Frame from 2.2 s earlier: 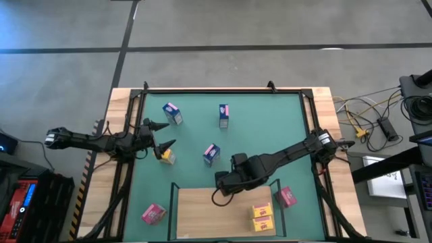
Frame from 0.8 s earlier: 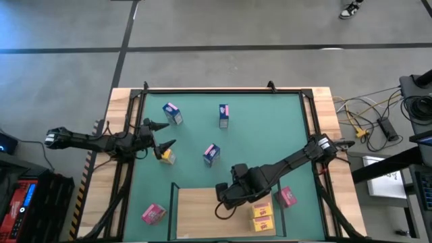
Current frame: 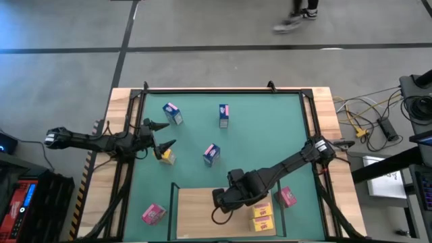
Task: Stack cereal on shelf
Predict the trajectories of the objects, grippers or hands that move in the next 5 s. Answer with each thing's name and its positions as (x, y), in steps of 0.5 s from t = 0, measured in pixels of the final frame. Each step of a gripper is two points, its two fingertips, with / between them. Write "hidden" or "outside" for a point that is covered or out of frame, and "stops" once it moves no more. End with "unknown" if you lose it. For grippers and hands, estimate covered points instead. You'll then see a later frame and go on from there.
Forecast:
robot's right gripper: (221, 200)/(239, 197) (221, 201)/(239, 196) (222, 201)/(238, 197) (223, 211)/(239, 207) (223, 217)/(240, 213) (223, 219)/(240, 214) (224, 220)/(240, 213) (222, 220)/(239, 211) (220, 213)/(235, 201) (225, 186)/(241, 173) (238, 167)/(251, 155)

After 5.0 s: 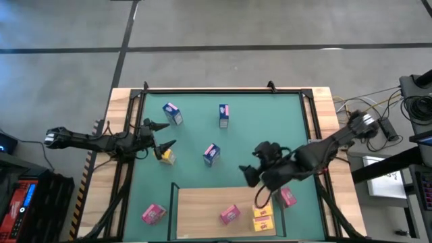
robot's left gripper: (170, 125)/(176, 140) (170, 125)/(176, 140) (170, 125)/(176, 140) (170, 125)/(176, 140) (170, 125)/(176, 140) (170, 125)/(176, 140) (169, 124)/(176, 137) (174, 126)/(177, 140) (188, 127)/(195, 137) (189, 149)/(204, 145) (199, 164)/(216, 157)
robot's right gripper: (238, 167)/(251, 155) (256, 150)/(266, 138) (261, 148)/(268, 133) (268, 150)/(271, 136) stops

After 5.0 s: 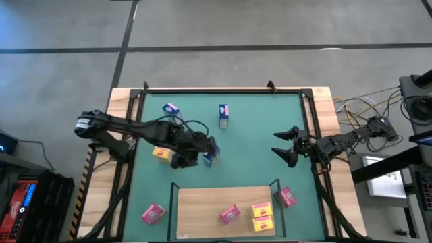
pink cereal box: (230, 215) (230, 215) (230, 215) (230, 215) (230, 215) (229, 217) (228, 221) (227, 225) stops
robot's left gripper: (199, 164)/(216, 157) (209, 187)/(228, 181) (211, 201)/(231, 195) (216, 210)/(236, 202) (221, 219)/(240, 208) (223, 218)/(239, 210) (218, 225)/(234, 223) (222, 228)/(238, 228) (219, 228)/(237, 228) (217, 224)/(238, 224) (210, 191)/(229, 183)

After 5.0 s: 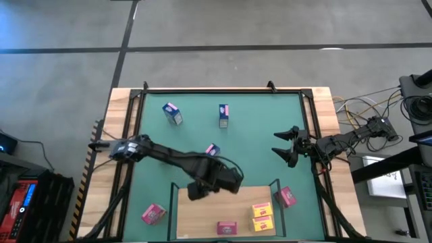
blue cereal box: (211, 155) (211, 155) (211, 155) (211, 156) (211, 158) (209, 169) hidden hidden hidden hidden hidden
robot's left gripper: (210, 191)/(229, 183) (209, 164)/(223, 151) (206, 160)/(218, 145) (204, 157)/(215, 144) (205, 155)/(215, 147) (203, 168)/(215, 163) (191, 196)/(205, 194) (187, 215)/(202, 216) (187, 223)/(202, 224) (189, 224)/(203, 225) (189, 222)/(206, 223)

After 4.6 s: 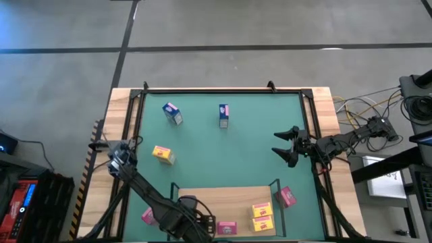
robot's left gripper: (189, 224)/(204, 225) (189, 222)/(207, 223) (188, 223)/(206, 224) (186, 219)/(206, 221) (187, 196)/(207, 198) (177, 160)/(197, 162) (153, 156)/(171, 156) (150, 152)/(167, 156) (152, 151)/(168, 156) (155, 150)/(171, 156) (158, 151)/(173, 156)

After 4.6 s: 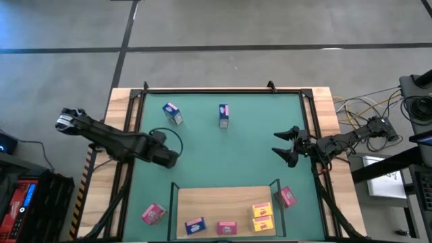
yellow cereal box: hidden hidden hidden (184, 161) (195, 170) (203, 185) (210, 194) (214, 197) (216, 198) (215, 198) hidden
robot's left gripper: (155, 150)/(172, 156) (159, 152)/(173, 155) (164, 155)/(176, 156) (175, 158)/(188, 158) (186, 164)/(199, 165) (195, 178)/(208, 179) (199, 187)/(213, 188) (207, 191)/(221, 193) (209, 192)/(223, 193) (207, 191)/(226, 193) (206, 176)/(224, 179)

